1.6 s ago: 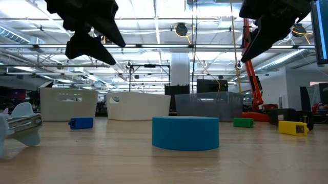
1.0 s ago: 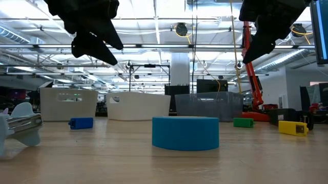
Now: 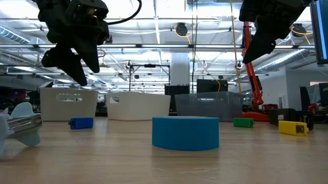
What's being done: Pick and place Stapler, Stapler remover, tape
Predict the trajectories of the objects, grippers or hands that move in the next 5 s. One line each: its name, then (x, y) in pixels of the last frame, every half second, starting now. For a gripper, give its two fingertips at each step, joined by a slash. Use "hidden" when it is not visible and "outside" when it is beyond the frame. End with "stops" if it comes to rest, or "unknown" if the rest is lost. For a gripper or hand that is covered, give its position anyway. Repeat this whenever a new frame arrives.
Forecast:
small blue stapler: (81, 123) (81, 123) (81, 123) (79, 123) (82, 108) (88, 82) (94, 56) (86, 66) hidden (74, 99) hidden
robot's left gripper: (85, 86)/(96, 74) (77, 112)/(91, 105) (73, 126)/(88, 122) (70, 127)/(84, 123) (75, 126)/(79, 125) (97, 103)/(101, 101) (96, 60)/(100, 59) (83, 70)/(87, 70) (78, 94)/(82, 94) (74, 102)/(78, 102) (81, 108)/(85, 108)

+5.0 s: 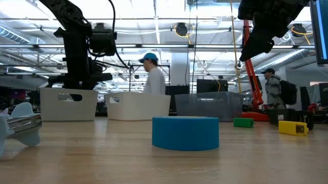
robot's left gripper: (81, 108)/(85, 108) (77, 108)/(80, 108) (76, 108)/(81, 108) (74, 108)/(84, 109) (80, 96)/(90, 94) (84, 81)/(93, 76) (95, 66)/(101, 57) (101, 45)/(104, 30) (104, 41)/(106, 27) (101, 18)/(99, 3) (89, 21)/(83, 5)
robot's right gripper: (243, 54)/(241, 60) (242, 54)/(241, 60) (242, 54)/(241, 60) (242, 54)/(241, 60) (242, 54)/(242, 60) (243, 54)/(242, 61) (241, 53)/(240, 59) (241, 53)/(240, 59) (238, 49)/(237, 56) (239, 43)/(237, 52) (248, 36)/(244, 47)

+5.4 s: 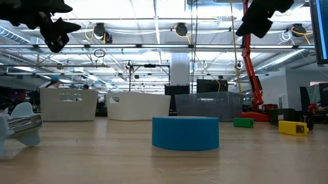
robot's left gripper: (79, 26)/(70, 10) (73, 34)/(63, 18) (72, 34)/(62, 18) (72, 35)/(61, 18) (71, 38)/(61, 22) stops
robot's right gripper: (244, 23)/(239, 35) (248, 34)/(243, 44) (261, 58)/(258, 65) (252, 76)/(254, 80) (250, 79)/(252, 83) (245, 79)/(249, 83) (237, 82)/(242, 87) (246, 99)/(251, 103) (244, 99)/(249, 103) (241, 99)/(246, 102) (235, 98)/(240, 101)

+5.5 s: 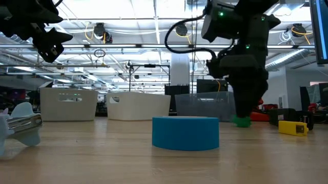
small green stapler: (242, 122) (241, 121) (241, 121) (240, 121) (234, 111) (217, 84) (200, 58) (183, 41) (174, 31) (168, 20) (165, 13)
robot's left gripper: (71, 38)/(61, 22) (71, 38)/(61, 22) (71, 38)/(61, 22) (71, 38)/(61, 22) (71, 38)/(61, 22) (79, 24)/(71, 7) (86, 20)/(80, 4) (94, 17)/(90, 1) (115, 16)/outside (147, 9)/outside (160, 12)/outside
robot's right gripper: (241, 117)/(245, 118) (242, 126)/(246, 126) (241, 126)/(246, 126) (244, 126)/(247, 126) (250, 127)/(252, 127) (243, 100)/(245, 102) (201, 55)/(204, 60) (179, 38)/(182, 44) (171, 29)/(173, 35) (168, 23)/(170, 30) (165, 11)/(166, 18)

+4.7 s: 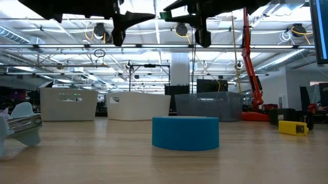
small green stapler: (166, 15) (165, 11) (164, 9) (163, 6) stops
robot's left gripper: (156, 14)/outside (161, 14)/outside (161, 11)/outside (163, 8)/outside (167, 8)/outside (167, 5)/outside (167, 6)/outside (167, 8)/outside (167, 7)/outside (167, 5)/outside (167, 3)/outside
robot's right gripper: (165, 12)/(166, 19) (164, 9)/(166, 16) (163, 4)/(164, 11) stops

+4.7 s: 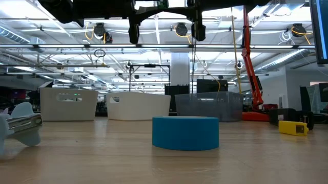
small green stapler: (162, 4) (163, 4) (163, 0) (160, 13) (136, 42) (111, 69) hidden hidden hidden hidden hidden
robot's left gripper: (167, 3)/outside (167, 2)/outside outside (165, 14)/(165, 9) (141, 47)/(142, 44) (117, 71)/(120, 69) (88, 88)/(92, 87) (86, 101)/(89, 101) (85, 107)/(89, 106) (84, 107)/(88, 106) (84, 106)/(92, 105)
robot's right gripper: (161, 6)/(162, 12) (161, 3)/(162, 12) outside/(163, 13) (181, 22)/(182, 39) (214, 36)/(214, 46) (235, 34)/(235, 43) (235, 32)/(235, 41) (235, 33)/(234, 41) (235, 33)/(234, 41) (235, 33)/(234, 41) (234, 29)/(233, 38)

